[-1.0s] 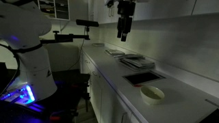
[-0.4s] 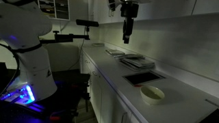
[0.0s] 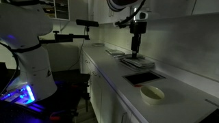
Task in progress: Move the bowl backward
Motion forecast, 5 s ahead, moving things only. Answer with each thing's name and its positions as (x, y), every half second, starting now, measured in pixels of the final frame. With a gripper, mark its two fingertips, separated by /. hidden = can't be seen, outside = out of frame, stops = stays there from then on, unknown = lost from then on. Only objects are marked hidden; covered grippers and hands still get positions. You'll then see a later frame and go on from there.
cream bowl: (152, 95) (152, 95) (152, 95) (152, 95) (152, 95) (152, 96) (156, 95) (160, 88) (163, 89) (167, 90) (167, 91)
gripper: (135, 58)/(137, 53) (139, 68)/(147, 64) (134, 77)/(147, 76) (131, 85)/(146, 88) (133, 89)/(145, 93) (138, 93)/(142, 95) (143, 91)/(146, 91) (149, 84)/(150, 84) (153, 85)/(155, 85) (156, 87)/(158, 88) (153, 80)/(163, 80)

